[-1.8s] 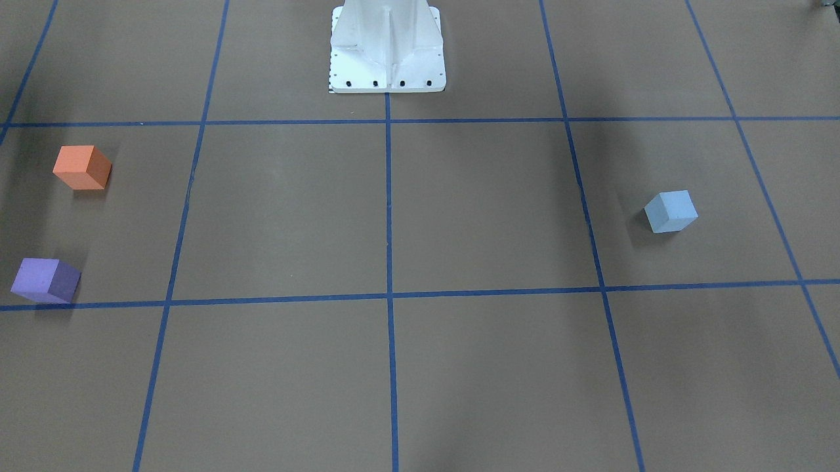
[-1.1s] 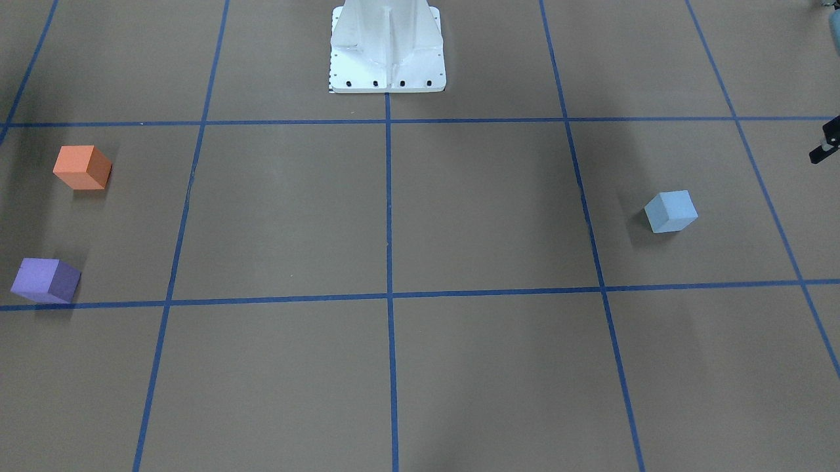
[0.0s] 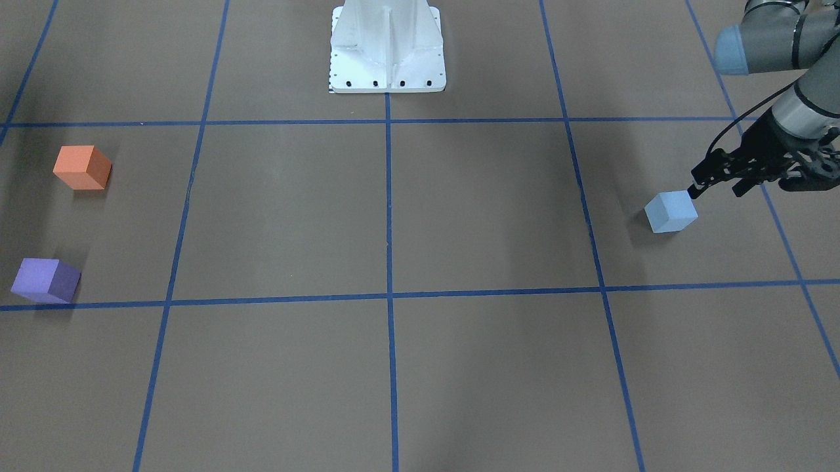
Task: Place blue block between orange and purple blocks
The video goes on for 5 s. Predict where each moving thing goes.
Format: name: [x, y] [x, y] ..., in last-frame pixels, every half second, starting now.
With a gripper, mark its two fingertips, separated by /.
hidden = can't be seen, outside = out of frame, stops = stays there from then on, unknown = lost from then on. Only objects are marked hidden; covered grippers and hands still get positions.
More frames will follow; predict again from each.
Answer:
light blue block: [671, 211] [671, 211] [671, 211] [662, 209] [632, 203] [601, 197] [552, 197] [450, 213] [383, 224] stops
robot's left gripper: [721, 197]/[678, 199] [701, 201]/[658, 202] [692, 202]/[649, 204] [688, 205]/[648, 207] [672, 206]/[646, 206] [639, 190]/[610, 191] [492, 176]/[466, 177] [400, 206]/[373, 208] [394, 219]/[368, 222] [404, 221]/[366, 224] [414, 221]/[365, 224]

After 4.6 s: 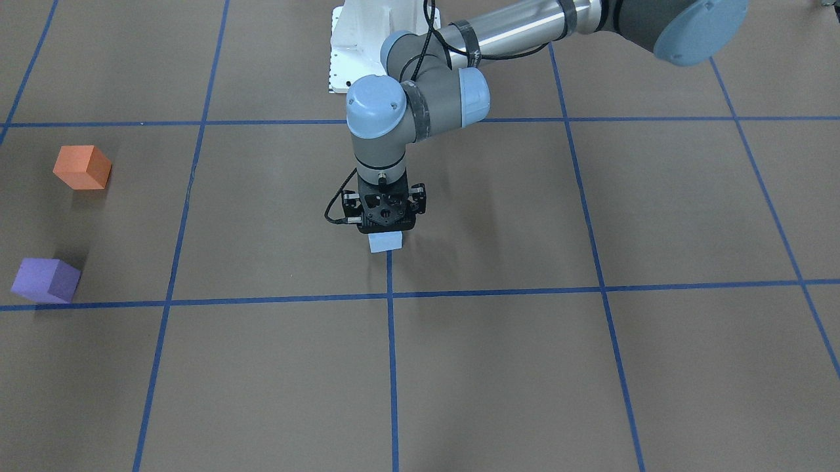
light blue block: [383, 229] [383, 229] [383, 229] [383, 229] [383, 229] [383, 229] [378, 228] [360, 222] [342, 216] [268, 216] [143, 221]
robot's left gripper: [407, 222]/[367, 224] [422, 219]/[372, 222] [534, 221]/[484, 222] [659, 202]/[610, 201] [750, 194]/[698, 192] [788, 193]/[733, 188] [789, 194]/[734, 189] [787, 194]/[733, 189] [821, 196]/[765, 190] outside outside
robot's right gripper: outside [6, 111]/outside [225, 104]/[150, 108] [379, 159]/[318, 164] [408, 208]/[356, 215] [406, 223]/[358, 231] [405, 232]/[361, 239] [397, 233]/[369, 237] [369, 215]/[337, 219] [197, 214]/[159, 218] [54, 208]/[13, 212]

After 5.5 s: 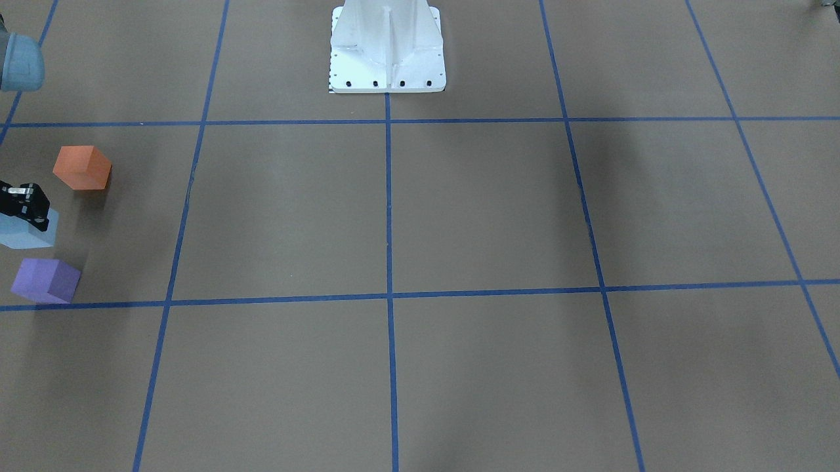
light blue block: [28, 226] [48, 225] [57, 222] [60, 219] stops
robot's right gripper: [37, 226]/outside [65, 231]/[31, 233] [70, 228]/[37, 228] [72, 222]/[39, 222] [80, 216]/[29, 217] [72, 208]/[16, 211] outside outside outside outside outside

